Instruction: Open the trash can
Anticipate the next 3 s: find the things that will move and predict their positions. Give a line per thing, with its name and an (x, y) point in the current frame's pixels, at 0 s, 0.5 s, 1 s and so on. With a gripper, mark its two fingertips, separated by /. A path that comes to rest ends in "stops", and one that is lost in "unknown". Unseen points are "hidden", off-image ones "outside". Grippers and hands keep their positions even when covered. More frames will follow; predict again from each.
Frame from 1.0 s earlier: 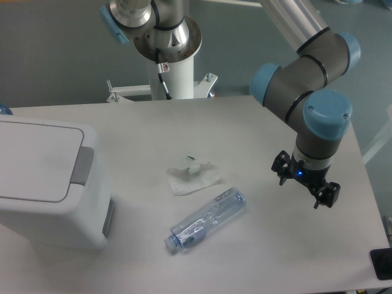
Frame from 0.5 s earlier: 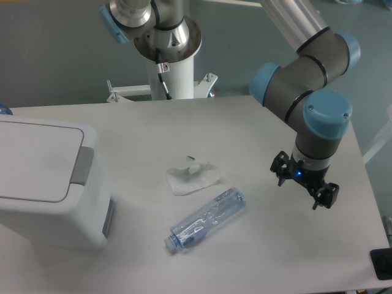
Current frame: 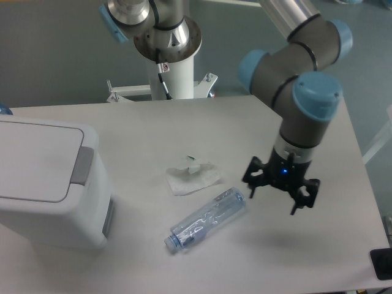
gripper: (298, 208)/(261, 193) (245, 220)/(203, 207) (153, 205)/(107, 188) (124, 172)/(79, 155) (133, 182)/(89, 167) (136, 182)/(91, 168) (137, 183)/(93, 169)

